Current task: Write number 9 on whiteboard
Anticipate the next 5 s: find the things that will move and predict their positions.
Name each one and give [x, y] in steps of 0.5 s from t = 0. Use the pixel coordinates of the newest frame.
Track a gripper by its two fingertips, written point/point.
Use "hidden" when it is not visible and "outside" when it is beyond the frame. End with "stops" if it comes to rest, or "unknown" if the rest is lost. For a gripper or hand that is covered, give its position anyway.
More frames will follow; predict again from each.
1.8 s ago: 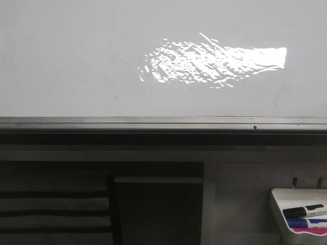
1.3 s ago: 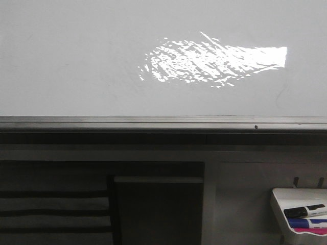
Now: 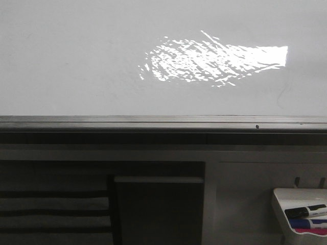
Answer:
black marker with taped red magnet: hidden hidden hidden hidden hidden hidden hidden [53, 35] [118, 30] [122, 20] [122, 20]
left gripper: outside outside outside outside outside outside outside [22, 71]/[21, 55] [78, 77]/[82, 55] [88, 65]/[91, 43] [88, 65]/[91, 43]
right gripper: outside outside outside outside outside outside outside outside [199, 4]/[202, 0] [152, 11]/[163, 0] [146, 9]/[158, 0]

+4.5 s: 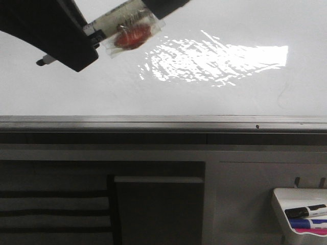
black marker with taped red magnet: [122, 20] [122, 20] [122, 20] [122, 19] [122, 19] [122, 20] [123, 20] [148, 19] [241, 16] [246, 34] [222, 37]
left gripper: [88, 65]/[91, 43] [88, 65]/[91, 43] [89, 65]/[92, 44] [89, 64]/[92, 43] [90, 64]/[93, 44] [89, 65]/[92, 45] [88, 65]/[88, 40] [86, 65]/[83, 33] outside outside outside
right gripper: [152, 11]/[163, 0] [146, 9]/[158, 0] [147, 13]/[158, 0] [144, 22]/[155, 3] [144, 25]/[155, 5] [143, 23]/[154, 6] [142, 20]/[153, 6] [164, 18]/[174, 6] [248, 13]/[257, 9] [250, 30]/[260, 29] [222, 35]/[233, 34]

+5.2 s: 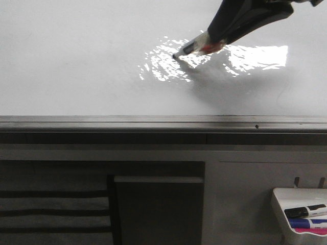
black marker with taped red magnet: [213, 39] [226, 41] [229, 32] [229, 27] [233, 26] [233, 25] [234, 24] [103, 14] [5, 32] [1, 41] [1, 42]
left gripper: outside outside outside [53, 34]/[48, 15] [182, 77]/[177, 52] [198, 77]/[193, 55] [198, 77]/[193, 55] [87, 49]/[84, 33] [1, 48]/[0, 44] [5, 44]/[0, 63] [8, 50]/[1, 78]
right gripper: [211, 37]/[222, 36] [226, 38]/[236, 36] [234, 30]/[243, 22] [240, 25]/[248, 12] [248, 24]/[254, 9] [247, 24]/[254, 8] [248, 24]/[257, 5] outside outside outside outside

